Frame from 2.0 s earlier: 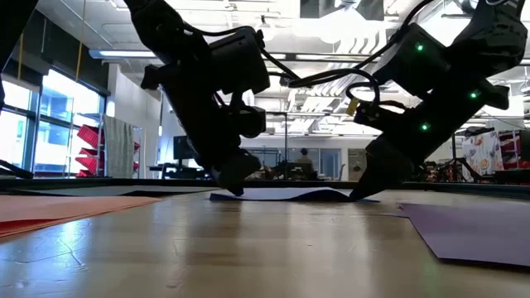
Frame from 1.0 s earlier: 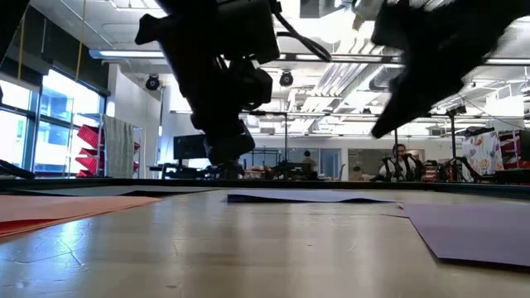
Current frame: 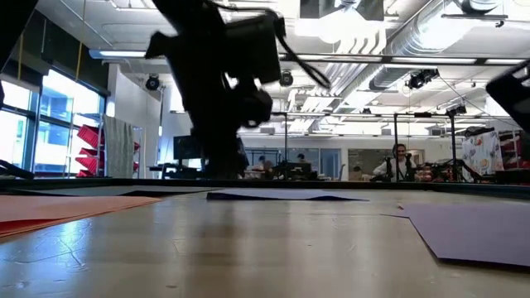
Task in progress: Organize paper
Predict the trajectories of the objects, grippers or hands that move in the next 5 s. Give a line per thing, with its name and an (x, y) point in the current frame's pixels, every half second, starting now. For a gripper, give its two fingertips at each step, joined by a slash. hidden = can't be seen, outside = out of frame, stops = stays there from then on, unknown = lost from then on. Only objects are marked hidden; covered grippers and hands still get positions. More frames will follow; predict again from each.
purple paper sheet: (482, 229) (477, 213) (472, 197) (422, 84) (441, 101) (455, 108) (451, 108) (447, 122) (442, 136) (440, 144) (444, 142)
robot's left gripper: (233, 169)/(233, 169) (233, 131)/(233, 131) (235, 102)/(235, 102) (228, 57)/(227, 57) (324, 1)/(308, 1) outside/(334, 17) (428, 58)/(446, 97) (400, 111)/(401, 111) (370, 141)/(370, 141) (368, 145)/(368, 145) (380, 138)/(380, 138)
robot's right gripper: outside outside/(473, 262) (459, 165)/(458, 165) outside outside outside outside outside outside/(503, 77) outside outside

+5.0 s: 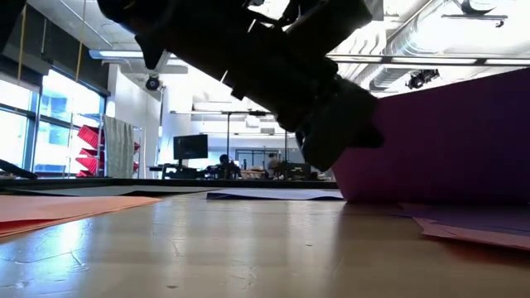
purple paper sheet: (444, 142) (447, 141) (465, 157) (465, 172) (444, 159) (439, 164) (440, 167) (442, 170) (443, 172) (457, 179) (465, 181)
purple paper sheet: (482, 215) (482, 215) (482, 215) (468, 211) stops
purple paper sheet: (479, 220) (479, 220) (479, 220) (460, 214) stops
salmon-pink paper sheets: (476, 228) (476, 228) (476, 228) (446, 215) stops
robot's left gripper: (380, 138)/(380, 138) (394, 127)/(394, 127) (386, 52)/(394, 61) (328, 68)/(331, 80) (309, 122)/(311, 132) (310, 130)/(312, 140) stops
robot's right gripper: outside (494, 143)/(483, 136) (511, 148)/(511, 148) (514, 162)/(514, 162) (471, 147)/(471, 147) (452, 160)/(452, 160) (456, 173)/(456, 173) (458, 172)/(458, 171) (468, 177)/(461, 168) (492, 163)/(481, 154) (506, 155)/(494, 145)

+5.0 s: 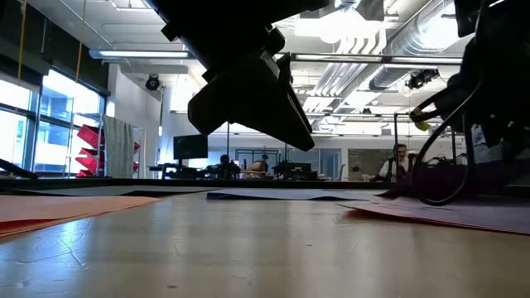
purple paper sheet: (465, 181) (458, 191) (454, 196) (452, 196) (441, 195) (441, 195) (429, 195) stops
purple paper sheet: (468, 211) (468, 211) (468, 211) (468, 211) (468, 211) (468, 211) (447, 234) (431, 234) (431, 234) (427, 234) (422, 232)
purple paper sheet: (460, 214) (460, 214) (460, 214) (460, 214) (460, 214) (460, 214) (425, 243) (402, 243) (402, 243) (398, 243) (393, 242)
salmon-pink paper sheets: (446, 215) (446, 215) (446, 215) (446, 215) (446, 215) (446, 215) (390, 245) (360, 243) (360, 243) (357, 243) (351, 242)
robot's left gripper: (309, 132)/(311, 143) (309, 132)/(311, 143) (279, 161)/(281, 165) (262, 183)/(262, 183) (261, 176)/(261, 176) (248, 120)/(248, 120) (247, 108)/(247, 108) (269, 109)/(269, 109) (362, 174)/(362, 174) (370, 236)/(371, 236) (359, 227)/(359, 227)
robot's right gripper: (506, 155)/(494, 145) (511, 170)/(490, 152) (444, 176)/(450, 173) (432, 197)/(433, 196) (419, 175)/(421, 175) (517, 215)/(518, 216) (426, 217)/(426, 217) outside outside stops

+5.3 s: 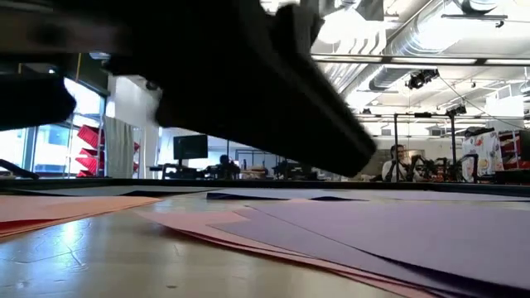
purple paper sheet: (418, 232) (418, 197) (418, 186) (418, 157) (422, 157) (431, 219) (431, 228) (435, 232) (427, 207) (426, 192) (429, 183)
purple paper sheet: (389, 242) (393, 209) (393, 201) (397, 178) (402, 178) (402, 233) (402, 235) (402, 236) (398, 241) stops
salmon-pink paper sheets: (348, 242) (364, 219) (364, 214) (373, 203) (373, 204) (360, 234) (357, 235) (356, 236) (350, 241) (345, 243) (343, 243)
robot's left gripper: (368, 157)/(363, 164) (528, 42)/outside outside outside outside outside (480, 117)/(480, 117) (378, 221)/(378, 221) (390, 242)/(390, 242) stops

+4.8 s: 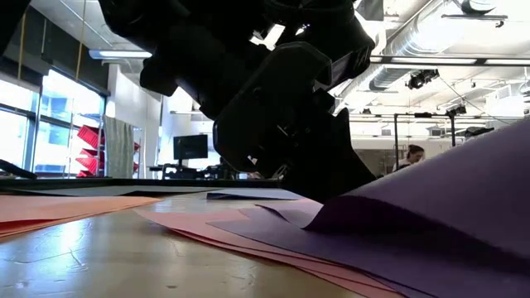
purple paper sheet: (431, 192) (426, 170) (426, 166) (447, 181) (439, 181) (424, 168) (425, 167) (424, 165) (422, 164) (422, 164) (416, 140)
purple paper sheet: (396, 243) (396, 243) (396, 243) (396, 243) (398, 238) (397, 228) (393, 225) stops
salmon-pink paper sheets: (343, 243) (343, 243) (343, 243) (342, 243) (346, 237) (350, 226) stops
robot's left gripper: (388, 245)/(388, 245) (388, 245)/(388, 245) (388, 245)/(388, 245) (388, 245)/(388, 245) (375, 126)/(375, 126) (268, 4)/(268, 3) (367, 151)/(360, 181) (388, 130)/(394, 163) (382, 126)/(388, 159) (382, 126)/(388, 159) (383, 76)/(393, 108)
robot's right gripper: outside outside outside outside (515, 194)/(512, 191) (523, 152)/(523, 152) (504, 148)/(504, 148) (507, 148)/(507, 148) (495, 127)/(495, 127) (510, 169)/(477, 130) (425, 178)/(425, 176)

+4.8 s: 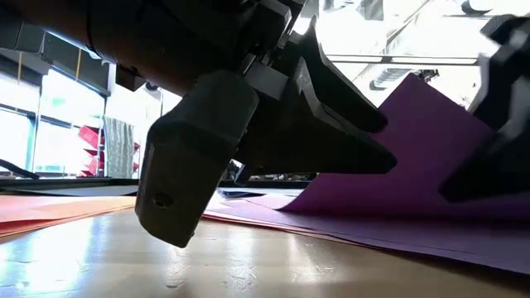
purple paper sheet: (422, 164) (406, 103) (371, 87) (341, 61) (360, 78) (420, 111) (431, 112) (423, 145) (425, 164) (435, 164) (435, 166)
robot's left gripper: (382, 126)/(389, 158) outside outside outside outside (333, 15)/(338, 41) (350, 46)/(355, 70) (354, 52)/(358, 77) (360, 57)/(363, 82) stops
robot's right gripper: (442, 190)/(437, 168) (450, 75)/(450, 75) (327, 20)/(327, 20) (301, 10)/(301, 10) (329, 30)/(329, 30) (387, 70)/(387, 70) (404, 65)/(404, 65) (392, 126)/(392, 126) (419, 155)/(419, 155) stops

